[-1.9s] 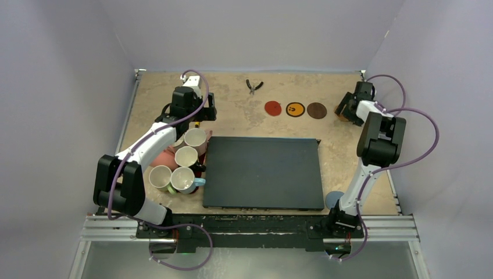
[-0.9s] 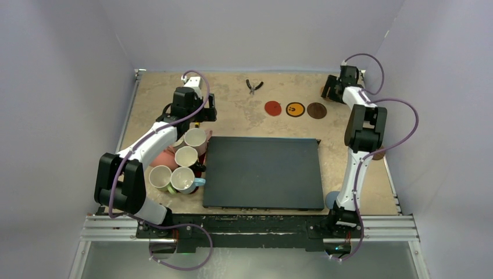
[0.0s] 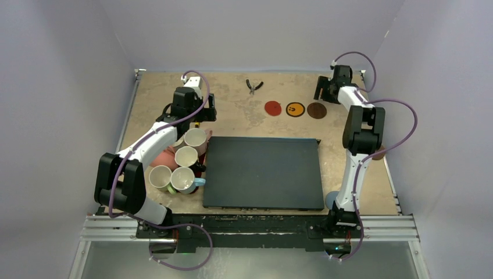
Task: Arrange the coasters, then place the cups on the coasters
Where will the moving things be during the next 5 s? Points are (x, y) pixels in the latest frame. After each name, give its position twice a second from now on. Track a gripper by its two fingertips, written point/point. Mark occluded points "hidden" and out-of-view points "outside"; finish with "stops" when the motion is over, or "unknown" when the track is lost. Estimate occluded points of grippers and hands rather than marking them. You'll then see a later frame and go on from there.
light orange cork coaster: (330, 92) (327, 92) (324, 91) (318, 92) (312, 95) (310, 96) (308, 97) stops
robot's right gripper: (315, 96)/(328, 99) (313, 84)/(328, 87) (309, 86)/(323, 89) (300, 91)/(314, 92) (297, 95)/(311, 95) (294, 97)/(308, 97) (292, 99)/(306, 99) (291, 97)/(307, 97) (337, 89)/(357, 99) (363, 128)/(377, 143) (360, 132)/(371, 146)

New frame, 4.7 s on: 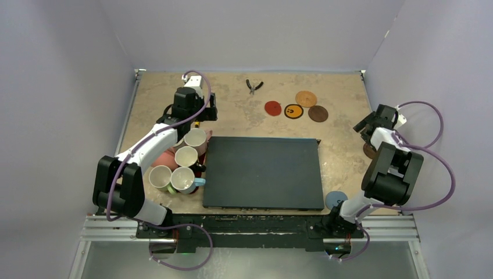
dark brown wooden coaster: (374, 150) (372, 147) (368, 141) (349, 121) (342, 111) (335, 102) (327, 95) (319, 90) (311, 86) (302, 82) (293, 85)
robot's right gripper: (361, 131)/(375, 146) (359, 134)/(369, 146) (355, 122)/(363, 131) (336, 105)/(343, 114) (332, 93)/(339, 102) (326, 84)/(333, 93) (319, 78)/(325, 86) (309, 73)/(315, 81) (296, 71)/(303, 78) (286, 73)/(294, 79) (278, 79)/(286, 84)

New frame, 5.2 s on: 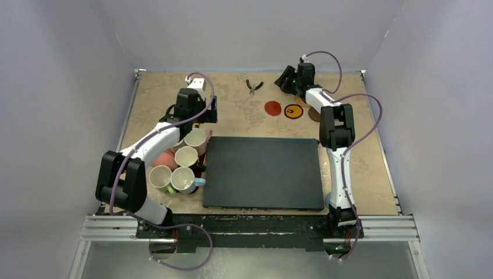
dark brown wooden coaster: (289, 86) (278, 91) (277, 95) (278, 97) (280, 99) stops
robot's right gripper: (274, 83)/(283, 87) (271, 89)/(280, 93) (273, 92)/(282, 96) (275, 93)/(284, 97) (278, 94)/(289, 98) (273, 95)/(287, 99) (257, 99)/(275, 97) (260, 113)/(278, 110) (263, 112)/(282, 109) (262, 112)/(280, 109) (259, 114)/(277, 111)

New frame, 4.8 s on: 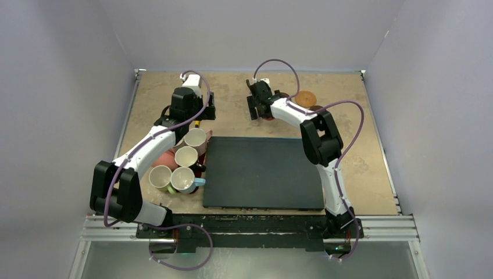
robot's right gripper: (258, 114)/(276, 110) (259, 114)/(278, 111) (262, 113)/(281, 110) (264, 112)/(282, 110) (270, 103)/(291, 101) (318, 126)/(337, 135) (340, 154)/(353, 172) (331, 173)/(343, 192) (323, 177)/(334, 196) (322, 181)/(330, 201) (321, 181)/(329, 199)

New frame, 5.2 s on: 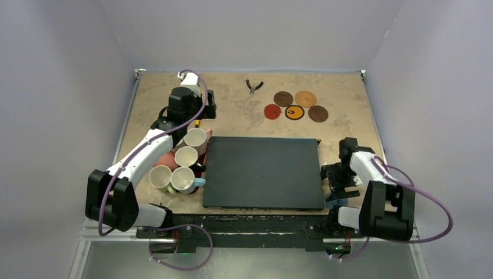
robot's left gripper: (195, 105)/(215, 106) (195, 105)/(216, 106) (195, 105)/(216, 106) (195, 104)/(216, 105) (196, 105)/(216, 106) (197, 105)/(218, 106) (197, 105)/(218, 106) (198, 105)/(218, 106) (198, 106)/(218, 107) (215, 106)/(234, 112) (291, 148)/(302, 167)
robot's right gripper: (321, 181)/(327, 200) (321, 180)/(325, 200) (321, 179)/(324, 195) (330, 163)/(331, 179) (338, 169)/(341, 188) (336, 174)/(340, 191) (330, 176)/(334, 192) (329, 177)/(332, 193) (330, 161)/(331, 177) (338, 144)/(345, 160) (345, 104)/(361, 120)

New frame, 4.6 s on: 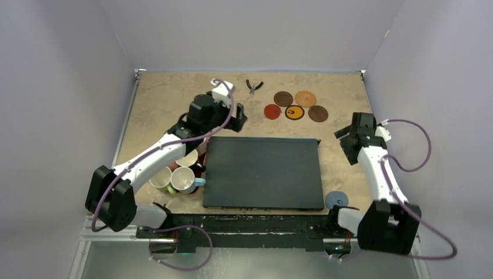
robot's left gripper: (229, 110)/(247, 118) (304, 155)/(312, 175) (332, 161)/(337, 182) (337, 183)/(336, 203) (342, 183)/(339, 204) (343, 177)/(340, 198) (339, 163)/(337, 183) (337, 167)/(334, 188) (338, 179)/(332, 200) (340, 182)/(334, 203) (344, 184)/(339, 205)
robot's right gripper: (340, 137)/(348, 155) (347, 98)/(364, 113) (348, 86)/(368, 96) (356, 73)/(378, 81) (352, 73)/(375, 82) (349, 73)/(371, 82) (349, 74)/(370, 82) (349, 73)/(371, 81) stops

